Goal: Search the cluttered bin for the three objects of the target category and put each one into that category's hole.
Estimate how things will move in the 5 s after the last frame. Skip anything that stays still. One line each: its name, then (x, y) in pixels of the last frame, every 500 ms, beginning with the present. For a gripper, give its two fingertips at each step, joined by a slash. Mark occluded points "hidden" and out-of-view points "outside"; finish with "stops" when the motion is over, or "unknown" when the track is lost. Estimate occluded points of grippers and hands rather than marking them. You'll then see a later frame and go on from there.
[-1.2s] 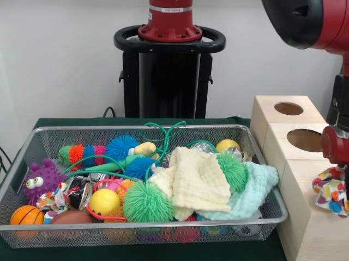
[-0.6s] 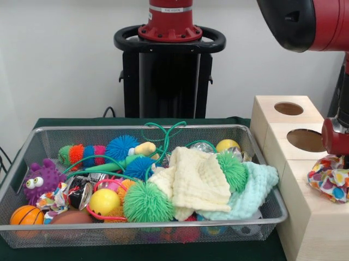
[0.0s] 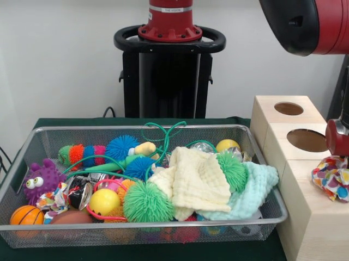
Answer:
crumpled polka-dot paper: (335, 179) (335, 179) (330, 180) (326, 181) (326, 181) (325, 181) (325, 181) (329, 182) stops
gripper: outside outside outside outside/(327, 203) outside/(327, 202) outside/(327, 202) outside/(330, 199) outside/(341, 194) outside outside outside/(345, 168)

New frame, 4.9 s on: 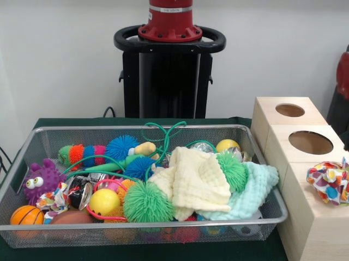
gripper: outside (333, 168)/(300, 163) (272, 169)/(242, 162) (263, 168)/(244, 164) (269, 173)/(269, 173) (331, 195)/(331, 195) outside outside outside outside (337, 179)/(337, 179)

